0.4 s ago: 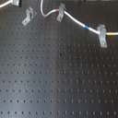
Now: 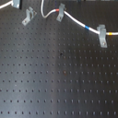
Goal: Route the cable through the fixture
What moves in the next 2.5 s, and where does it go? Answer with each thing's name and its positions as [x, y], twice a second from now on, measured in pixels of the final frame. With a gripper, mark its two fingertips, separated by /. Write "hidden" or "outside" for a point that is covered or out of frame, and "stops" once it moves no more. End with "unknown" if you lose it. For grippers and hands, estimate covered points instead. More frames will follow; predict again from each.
white cable with colored bands: [53, 12] [53, 12] [52, 13] [54, 12] [56, 11] [57, 11]
robot gripper: [16, 8]/[17, 7] outside outside outside outside [24, 7]/[26, 5]

